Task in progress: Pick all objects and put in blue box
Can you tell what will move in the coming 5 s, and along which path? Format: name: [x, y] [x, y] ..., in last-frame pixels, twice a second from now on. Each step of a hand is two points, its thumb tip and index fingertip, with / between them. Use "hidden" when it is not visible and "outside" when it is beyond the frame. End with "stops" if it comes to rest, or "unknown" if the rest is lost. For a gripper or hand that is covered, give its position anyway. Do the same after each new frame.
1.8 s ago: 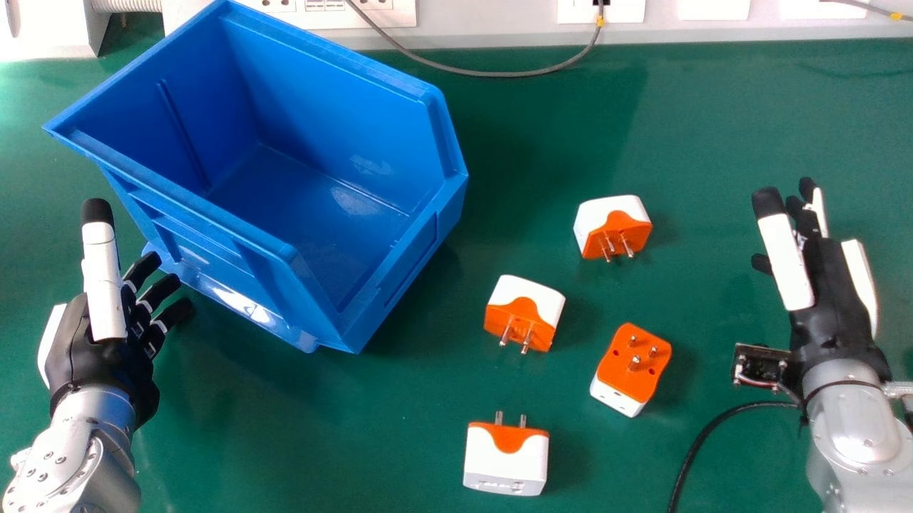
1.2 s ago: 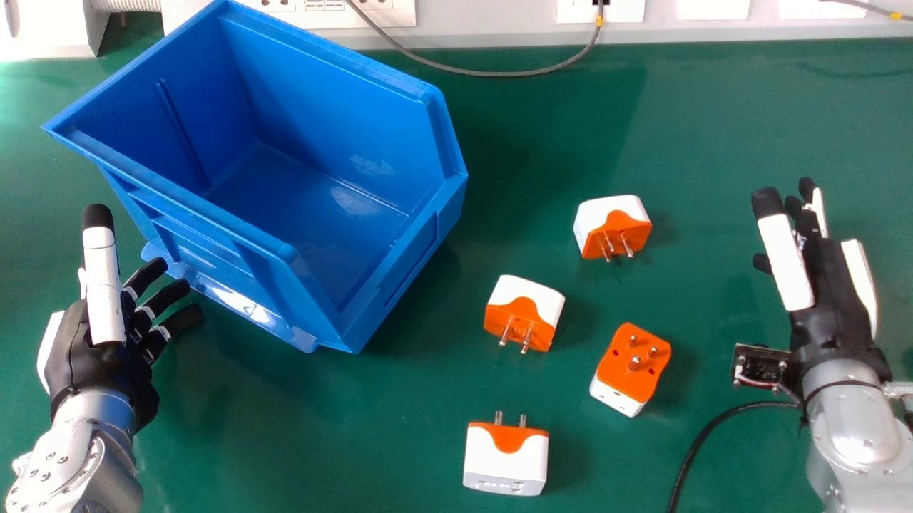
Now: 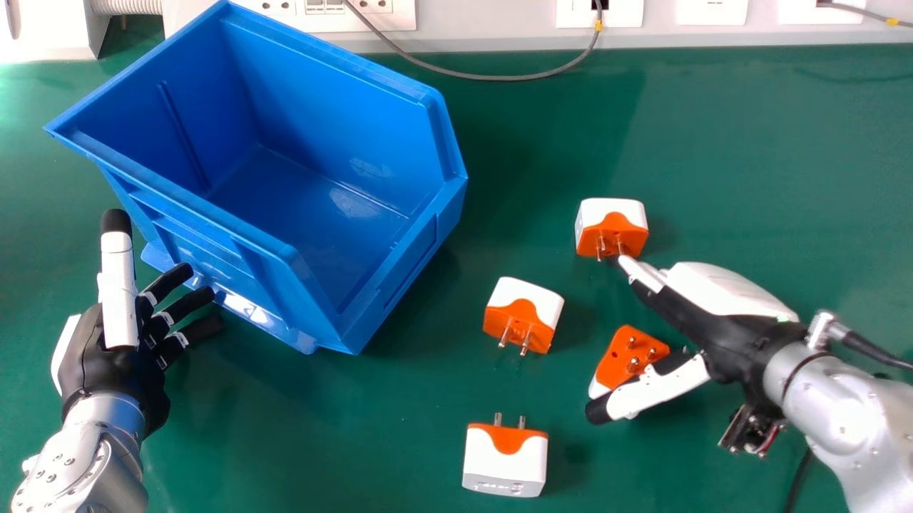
orange and white plug adapter: [629, 369] [630, 362] [631, 353] [631, 351] [629, 333] [628, 294] [624, 264] [548, 214] [419, 148] [383, 148] [403, 160]
blue plastic bin: [268, 177] [268, 177] [268, 177] [268, 177] [268, 177] [268, 177] [270, 176] [286, 167] [297, 161] stops
left robot hand: [116, 217]/[187, 269] [116, 216]/[187, 269] [116, 215]/[187, 268] [114, 215]/[187, 268] [116, 214]/[188, 268] [117, 214]/[190, 267] [122, 212]/[193, 265] [141, 200]/[208, 252] [151, 190]/[218, 243] stops
right robot hand: [592, 412]/[613, 261] [598, 404]/[603, 271] [602, 392]/[593, 288] [598, 388]/[598, 302] [595, 372]/[599, 292] [589, 334]/[604, 256] [582, 305]/[606, 228] [509, 261]/[527, 182] [388, 203]/[386, 118] [356, 198]/[339, 118] [374, 199]/[354, 113]

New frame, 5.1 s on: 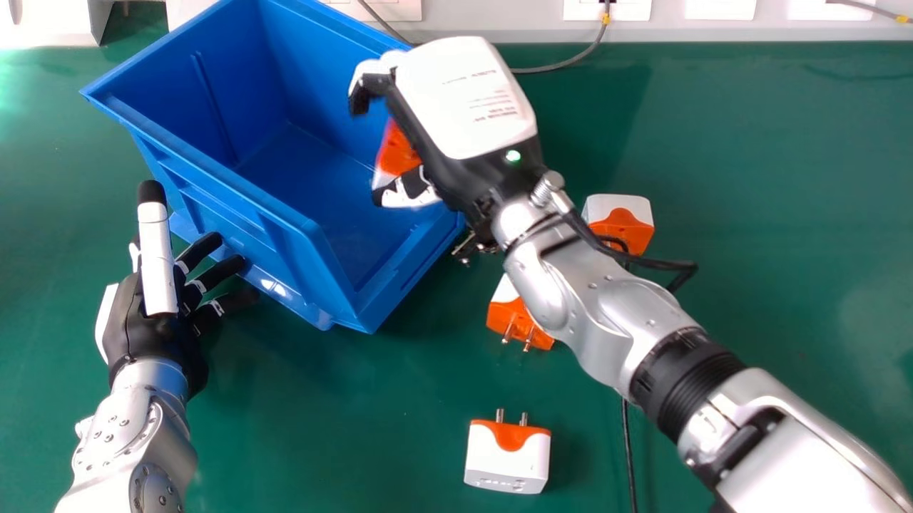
orange and white plug adapter: [405, 161] [267, 162] [267, 165] stops
orange and white plug adapter: [524, 315] [524, 315] [524, 315] [504, 318] [494, 325] [494, 326] [498, 325] [500, 326] [524, 351] [549, 380] [551, 405]
orange and white plug adapter: [505, 457] [505, 457] [505, 457] [502, 459] [501, 459] [501, 459] [506, 455] [521, 436] [544, 445] [566, 461] [571, 481]
left robot hand: [151, 187]/[218, 239] [153, 187]/[218, 239] [154, 190]/[220, 242] [148, 195]/[216, 249] stops
right robot hand: [377, 198]/[355, 110] [342, 214]/[340, 0] [445, 338]/[468, 94] [467, 464]/[441, 239] [465, 500]/[422, 284] [465, 486]/[415, 301] [465, 475]/[418, 304] [484, 473]/[429, 311] [491, 450]/[447, 328] [493, 428]/[464, 349] [488, 447]/[467, 375]

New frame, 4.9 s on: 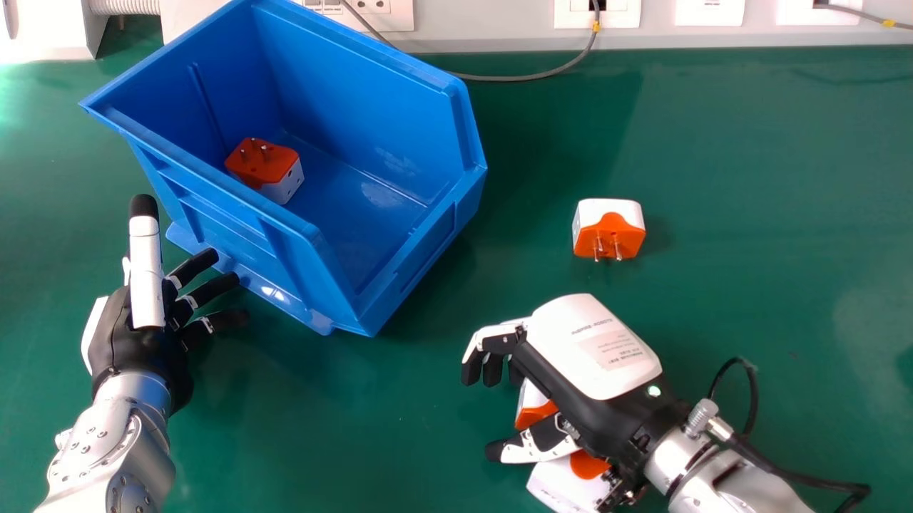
orange and white plug adapter: [552, 405] [545, 405] [545, 404] [545, 403] [549, 426] [553, 475] [553, 475] [553, 475] [553, 475] [553, 475] [565, 464]
orange and white plug adapter: [573, 482] [562, 479] [564, 479] [565, 479] [581, 499] [625, 512] [625, 512] [625, 512] [625, 512] hidden [625, 512]
right robot hand: [491, 452]/[469, 379] [476, 429]/[458, 358] [498, 391]/[486, 338] [519, 353]/[515, 318] [511, 389]/[509, 281] [484, 426]/[524, 231] [501, 459]/[516, 270] [519, 493]/[513, 310] [531, 512]/[511, 340] [528, 512]/[491, 341] [519, 506]/[474, 345]

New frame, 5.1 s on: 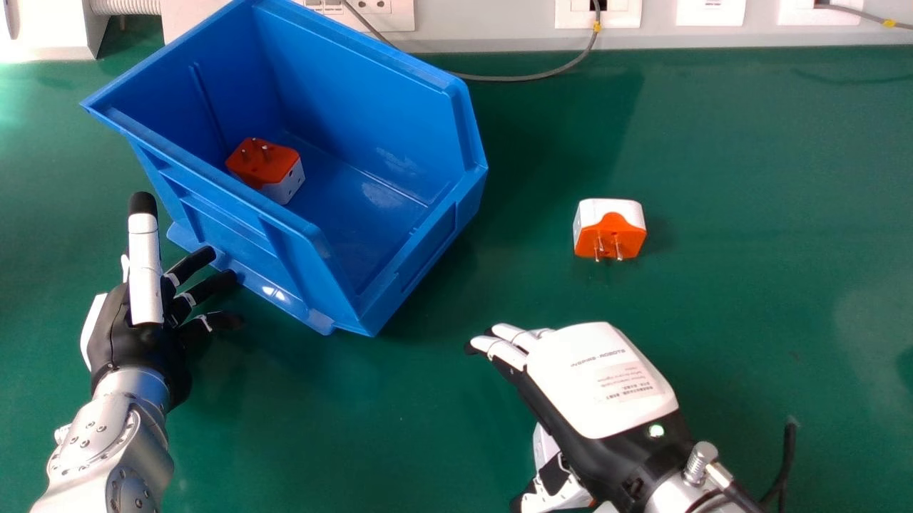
right robot hand: [516, 504]/[471, 348] [508, 497]/[481, 408] [484, 461]/[467, 384] [476, 407]/[470, 337] [502, 406]/[497, 335] [515, 452]/[514, 322] [514, 493]/[514, 294] [539, 507]/[492, 346] [549, 512]/[481, 356] [546, 512]/[484, 363] [534, 509]/[487, 393]

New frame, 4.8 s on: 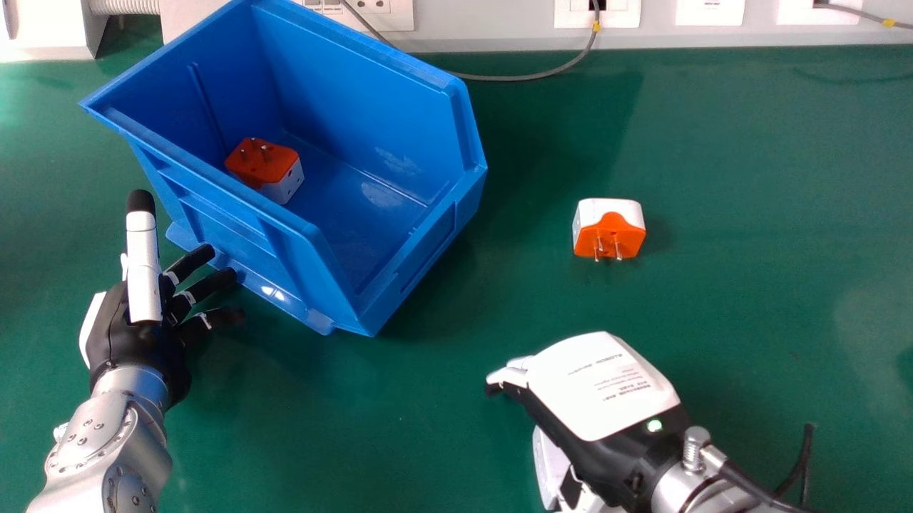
orange and white plug adapter: [568, 463] [568, 466] [568, 469] [568, 470] [571, 469] [578, 465] [586, 462] [590, 458] [591, 457] [588, 450] [584, 440]
orange and white plug adapter: hidden hidden [625, 512] [625, 512] [626, 512] [628, 512] [631, 512] [633, 512] [636, 512] [649, 512] [649, 512]
right robot hand: [542, 512]/[491, 389] [522, 503]/[481, 399] [501, 476]/[472, 386] [491, 432]/[475, 349] [504, 426]/[493, 335] [528, 462]/[506, 338] [551, 499]/[520, 342] [569, 512]/[546, 342] [583, 512]/[573, 341] [592, 512]/[564, 376] [584, 510]/[560, 396]

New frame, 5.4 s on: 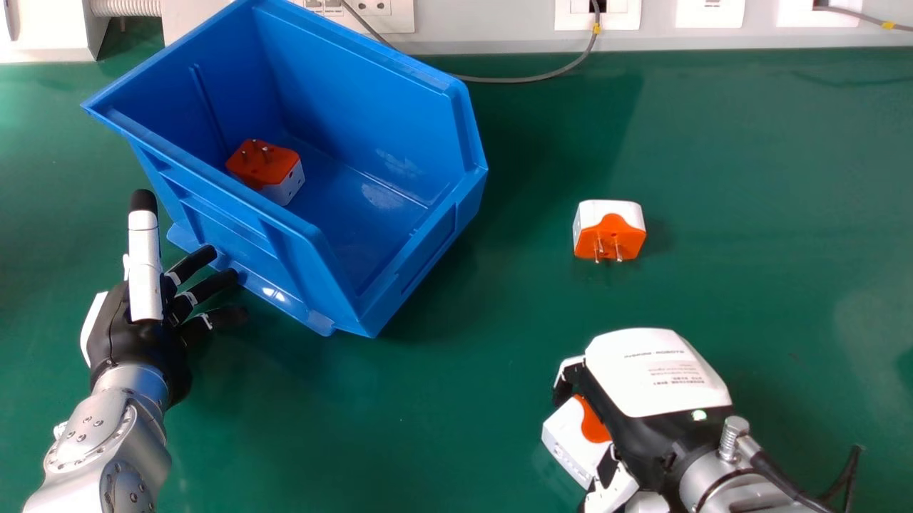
orange and white plug adapter: [585, 442] [595, 445] [609, 445] [576, 375] [497, 227] [473, 161] [407, 131] [360, 146] [354, 181] [369, 185] [369, 187]
orange and white plug adapter: [649, 512] [658, 512] [670, 512] [680, 512] [680, 512] [680, 512] [675, 512] [668, 512] stops
right robot hand: [585, 512]/[559, 399] [595, 512]/[572, 400] [614, 512]/[587, 398] [574, 451]/[551, 325] [475, 311]/[467, 172] [442, 245]/[444, 97] [387, 209]/[380, 70] [355, 219]/[331, 98] [359, 249]/[322, 145] [379, 254]/[342, 148] [378, 255]/[341, 152]

